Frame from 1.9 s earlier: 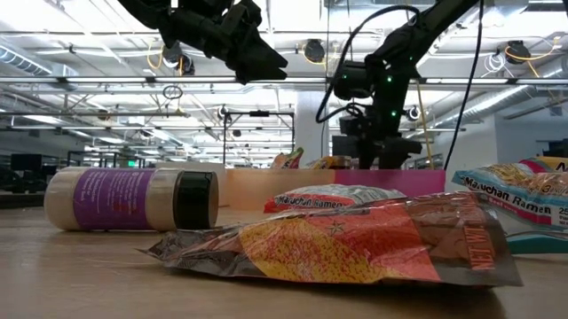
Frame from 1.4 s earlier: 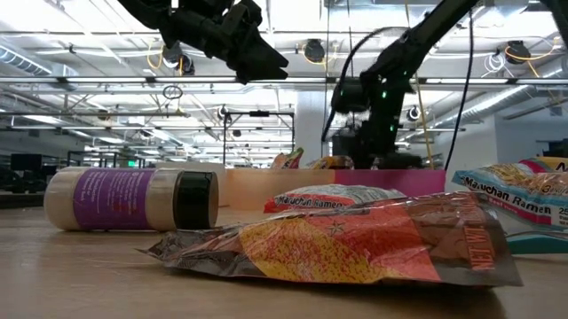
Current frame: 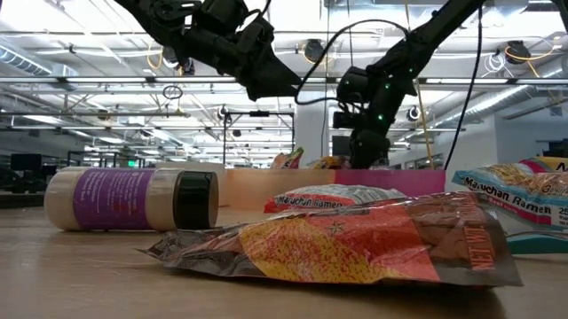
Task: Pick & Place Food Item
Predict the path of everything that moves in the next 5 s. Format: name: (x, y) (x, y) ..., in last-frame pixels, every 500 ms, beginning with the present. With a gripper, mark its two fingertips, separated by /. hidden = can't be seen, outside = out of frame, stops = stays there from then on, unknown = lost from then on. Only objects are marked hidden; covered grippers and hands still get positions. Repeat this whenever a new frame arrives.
robot's left gripper: (297, 93)/(299, 82) (297, 93)/(299, 82) (298, 92)/(300, 81) (299, 89)/(301, 78) (299, 89)/(301, 78) (299, 90)/(301, 79) (299, 90)/(301, 79) (299, 90)/(301, 79) (299, 90)/(301, 79) (299, 89)/(301, 78) (268, 53)/(268, 39)
robot's right gripper: (350, 180)/(349, 178) (337, 185)/(340, 184) (333, 174)/(340, 173) (335, 176)/(342, 175) (334, 175)/(341, 174) (331, 179)/(338, 178) (333, 180)/(341, 178) (332, 180)/(342, 178) (333, 183)/(344, 181) (334, 170)/(345, 167) (346, 122)/(354, 126)

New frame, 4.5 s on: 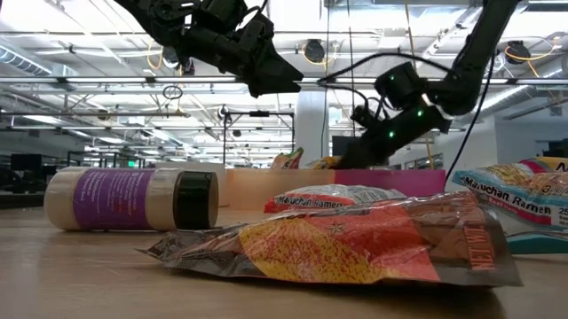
red and yellow chicken ramen packet: (337, 202) (337, 202) (337, 202) (337, 202) (337, 202) (337, 202) (337, 202) (334, 191) (326, 162) (307, 141) (279, 125)
robot's left gripper: (299, 89)/(301, 78) (268, 53)/(268, 39) (255, 48)/(248, 24) (241, 45)/(231, 15) (244, 114)/(239, 88) (256, 144)/(256, 129) (258, 150)/(260, 140) (261, 148)/(263, 137) (280, 119)/(276, 103) (281, 44)/(282, 32) (267, 56)/(274, 49)
robot's right gripper: (334, 170)/(345, 167) (346, 122)/(354, 126) (374, 60)/(366, 80) (384, 60)/(372, 87) (389, 85)/(375, 111) (413, 170)/(405, 185) (412, 191)/(407, 202) (401, 206)/(398, 215) (361, 124)/(361, 124) (312, 82)/(312, 82) (281, 62)/(281, 62)

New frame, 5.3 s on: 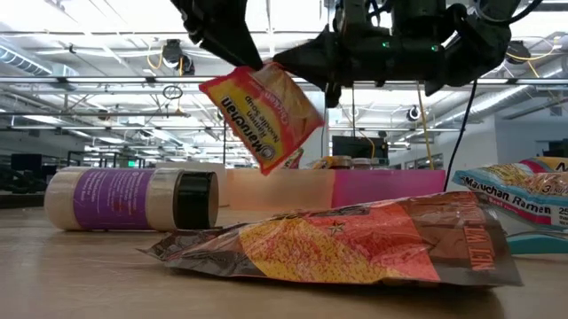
red and yellow chicken ramen packet: (263, 115) (266, 113) (269, 111) (272, 108) (265, 88) (254, 94) (257, 133) (259, 156) (261, 161) (264, 163) (265, 169)
robot's left gripper: (254, 71)/(262, 68) (251, 73)/(258, 72) (254, 73)/(255, 73) (256, 74)/(256, 74) (252, 60)/(252, 60) (245, 70)/(245, 70) (255, 106)/(255, 106) (261, 134)/(261, 134) (259, 145)/(259, 145) (266, 141)/(264, 143) (271, 133)/(267, 141)
robot's right gripper: (274, 60)/(274, 60) (274, 53)/(274, 53) (274, 54)/(274, 54) (274, 51)/(274, 57) (289, 32)/(294, 52) (323, 53)/(327, 65) (344, 62)/(347, 75) (346, 79)/(350, 89) (347, 89)/(353, 97) (348, 91)/(353, 98) (348, 94)/(354, 101)

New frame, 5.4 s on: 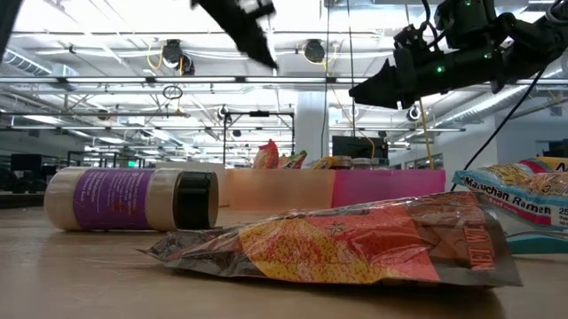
light blue ramen packet: (527, 193) (527, 193) (527, 193) (527, 193) (527, 193) (526, 194) (526, 195) (515, 195) (499, 193) (416, 155) (348, 124)
robot's left gripper: (275, 71)/(277, 76) (260, 6)/outside outside outside outside outside outside outside (308, 26)/outside (288, 51)/(272, 29) (238, 26)/(218, 4)
robot's right gripper: (348, 93)/(354, 100) (348, 96)/(354, 110) (348, 99)/(348, 123) (338, 56)/(330, 88) (424, 51)/(401, 84) (465, 141)/(452, 152) (507, 149)/(493, 164) (514, 178)/(501, 200) (464, 163)/(463, 164) (393, 113)/(393, 113) (336, 85)/(336, 85)

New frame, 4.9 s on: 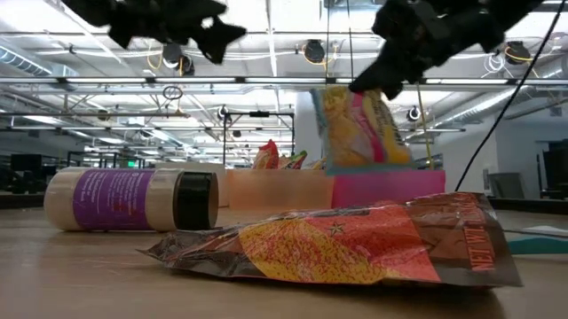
light blue ramen packet: (360, 129) (298, 101) (280, 147) (277, 170) (276, 180) (277, 187) stops
robot's left gripper: (249, 37)/(229, 16) (183, 7)/outside (145, 1)/outside outside outside outside outside (190, 17)/(182, 7) (194, 56)/(178, 49) (201, 22)/outside outside
robot's right gripper: (350, 88)/(350, 88) (295, 69)/(295, 69) (277, 115)/(277, 115) (271, 151)/(271, 151) (268, 152)/(269, 152) (271, 124)/(279, 130) (293, 43)/(298, 60) (309, 71)/(309, 85) (312, 63)/(307, 81) (328, 5)/(307, 48) outside

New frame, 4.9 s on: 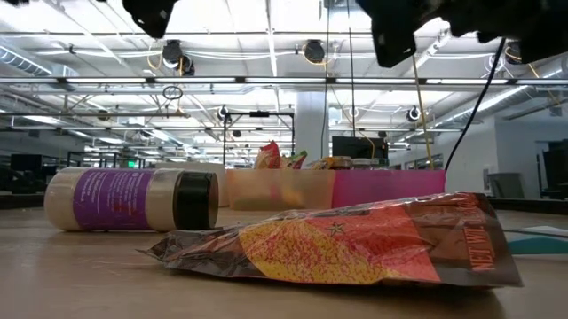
spice bottle with purple label: (131, 199) (131, 199) (132, 199) (133, 199) (135, 198) (189, 152) (297, 78) (304, 82) (309, 88) (309, 95) (311, 92)
robot's left gripper: outside (162, 72)/(140, 38) (118, 170)/(89, 158) (110, 202)/(79, 199) (104, 207)/(82, 205) (147, 174)/(128, 166) (262, 108)/(260, 99) (276, 108)/(277, 103) (281, 111)/(283, 109) (282, 116)/(284, 115) (283, 116)/(288, 113)
robot's right gripper: outside outside outside outside outside outside outside/(344, 23) (333, 40)/(321, 64) (325, 70)/(316, 86) stops

